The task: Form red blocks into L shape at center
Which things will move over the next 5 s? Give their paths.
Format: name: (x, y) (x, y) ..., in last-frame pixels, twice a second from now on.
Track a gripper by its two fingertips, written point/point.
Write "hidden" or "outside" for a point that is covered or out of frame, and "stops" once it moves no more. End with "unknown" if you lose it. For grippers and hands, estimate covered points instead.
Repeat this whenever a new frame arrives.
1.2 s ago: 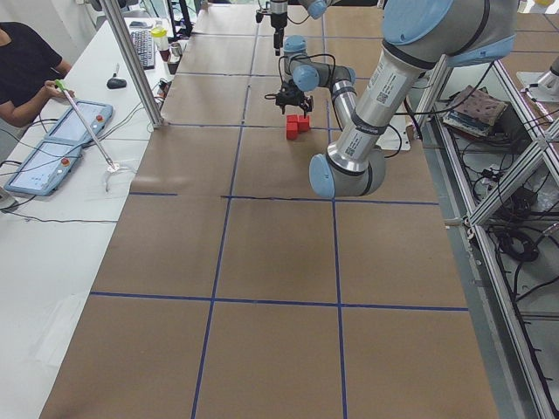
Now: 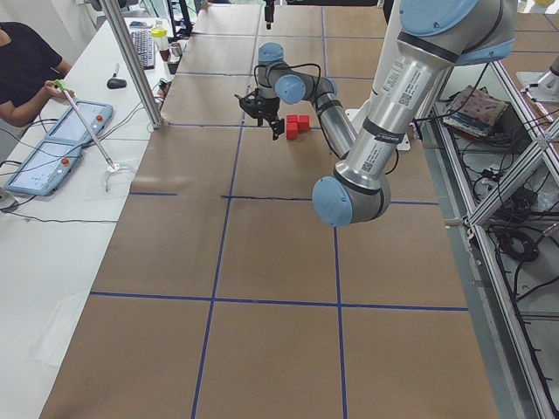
robot's left gripper: (275, 139)/(261, 127) (264, 159)/(254, 144) (252, 182)/(247, 165) (234, 215)/(234, 195) (224, 256)/(227, 231) (229, 269)/(233, 240) (231, 274)/(237, 244) (251, 290)/(256, 259) (257, 290)/(262, 259) (252, 286)/(257, 256) (251, 285)/(257, 255)
robot's right gripper: (271, 31)/(273, 25) (271, 23)/(273, 17) (270, 18)/(272, 12) (270, 12)/(273, 6) (272, 9)/(274, 3) (274, 8)/(277, 2) (276, 8)/(278, 2) (277, 9)/(280, 2) (280, 9)/(282, 3) (283, 10)/(285, 3) (285, 10)/(287, 3)

